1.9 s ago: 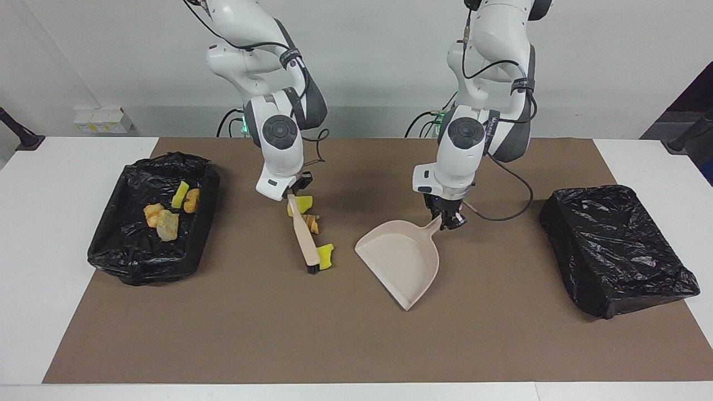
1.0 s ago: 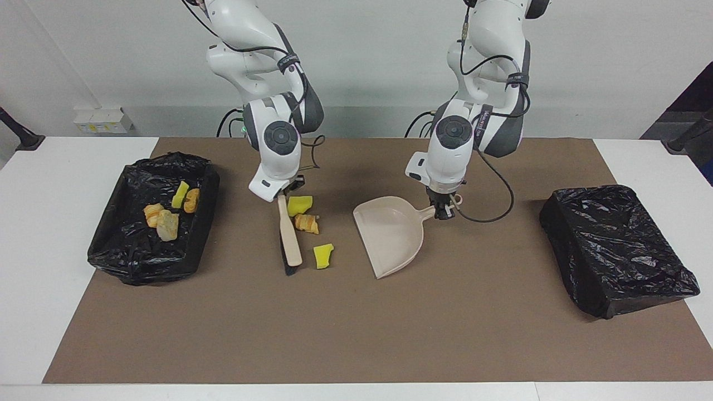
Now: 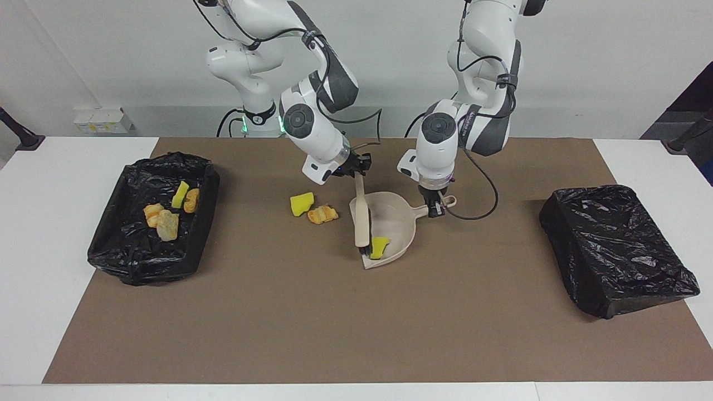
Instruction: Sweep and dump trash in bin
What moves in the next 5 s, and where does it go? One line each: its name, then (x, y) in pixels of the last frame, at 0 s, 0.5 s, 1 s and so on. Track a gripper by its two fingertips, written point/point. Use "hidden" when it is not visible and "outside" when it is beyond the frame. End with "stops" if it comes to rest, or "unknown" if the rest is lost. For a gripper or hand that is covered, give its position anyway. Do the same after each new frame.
beige hand brush: (362, 216) (295, 199) (264, 187) (290, 198) (334, 200) (351, 199) (306, 190) (267, 183) (284, 193) (322, 198) (350, 197)
beige dustpan: (387, 225) (384, 222) (378, 208) (378, 207) (378, 209) (378, 211) (382, 212) (387, 211) (391, 211) stops
yellow sponge piece: (379, 247) (377, 244) (368, 229) (369, 229) (374, 231) (381, 227) (384, 228) (388, 228) (392, 227) stops
yellow sponge piece: (302, 204) (302, 204) (302, 204) (311, 204) (350, 205) (370, 201) (347, 205) (345, 204) (346, 205) (352, 206) (369, 204)
croissant piece: (323, 215) (323, 215) (323, 215) (329, 216) (358, 221) (382, 215) (385, 216) (388, 215) (394, 216) stops
robot's left gripper: (429, 208)/(432, 217) (428, 206)/(431, 214) (419, 195)/(422, 203) (420, 195)/(422, 203) (419, 195)/(422, 203) (419, 198)/(422, 206) (425, 203)/(427, 212) (432, 207)/(433, 215) (436, 207)/(437, 215) stops
robot's right gripper: (355, 176)/(363, 174) (293, 159)/(301, 159) (264, 148)/(272, 149) (290, 164)/(298, 164) (342, 166)/(349, 166) (356, 166)/(363, 165) (301, 153)/(310, 152) (256, 143)/(265, 142) (272, 159)/(280, 157) (316, 163)/(323, 162) (352, 162)/(359, 161)

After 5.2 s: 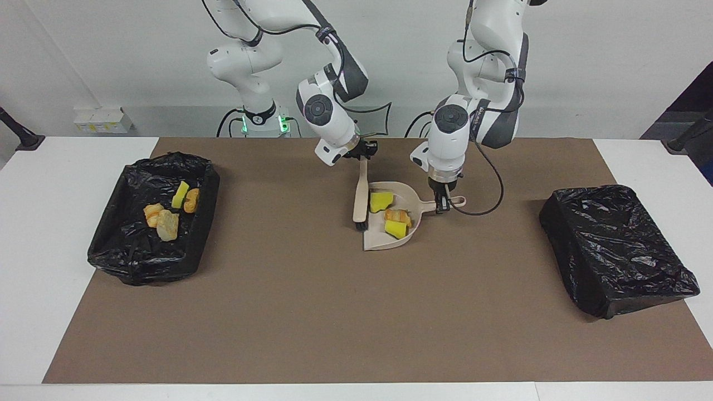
beige hand brush: (361, 194) (354, 178) (347, 161) (359, 166) (368, 169) stops
beige dustpan: (396, 214) (405, 215) (415, 217) (473, 219) (534, 217) (594, 211) (641, 209) (671, 216) (688, 207) (666, 205) (598, 222)
yellow sponge piece: (396, 228) (406, 231) (416, 234) (479, 236) (544, 237) (602, 231) (647, 229) (646, 260) (636, 283) stops
yellow sponge piece: (381, 202) (393, 201) (406, 201) (462, 201) (521, 200) (579, 193) (621, 191) (615, 203) (610, 213) (618, 217) hidden
croissant piece: (398, 218) (409, 220) (420, 222) (480, 223) (543, 222) (602, 215) (648, 212) (640, 236) (617, 258) (613, 263) (613, 263)
robot's left gripper: (438, 205)/(440, 213) (440, 209)/(441, 217) (461, 211)/(463, 219) (520, 208)/(524, 218) (594, 204)/(600, 213) (656, 192)/(662, 202) (709, 186)/outside outside outside outside (654, 177)/(666, 186)
robot's right gripper: (361, 159)/(368, 158) (345, 142)/(352, 141) (338, 125)/(346, 124) (351, 133)/(358, 132) (364, 139)/(371, 138) (364, 139)/(371, 138) (354, 143)/(379, 139) (315, 165)/(347, 163) (242, 167)/(280, 166) (185, 138)/(226, 139) (160, 134)/(200, 138)

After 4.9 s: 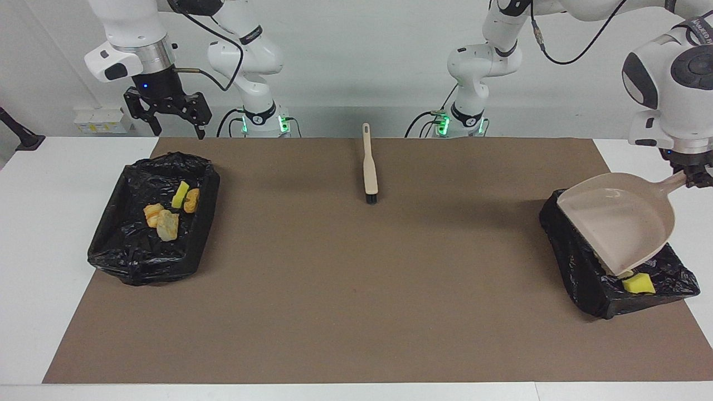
beige dustpan: (621, 217) (546, 233) (472, 250) (417, 274) (393, 276) (380, 277) stops
robot's left gripper: (684, 172)/(695, 182) (578, 183)/(590, 189) (486, 197)/(498, 201) (414, 227)/(425, 229) (378, 230)/(388, 232) (393, 223)/(420, 224) (443, 224)/(475, 221) (506, 210)/(540, 210) (525, 183)/(562, 185) (541, 160)/(580, 162) (542, 159)/(581, 161)
robot's right gripper: (160, 133)/(201, 137) (156, 135)/(195, 140) (160, 135)/(199, 139) (144, 132)/(182, 138) (156, 133)/(194, 138) (156, 133)/(195, 138) (167, 135)/(205, 137) stops

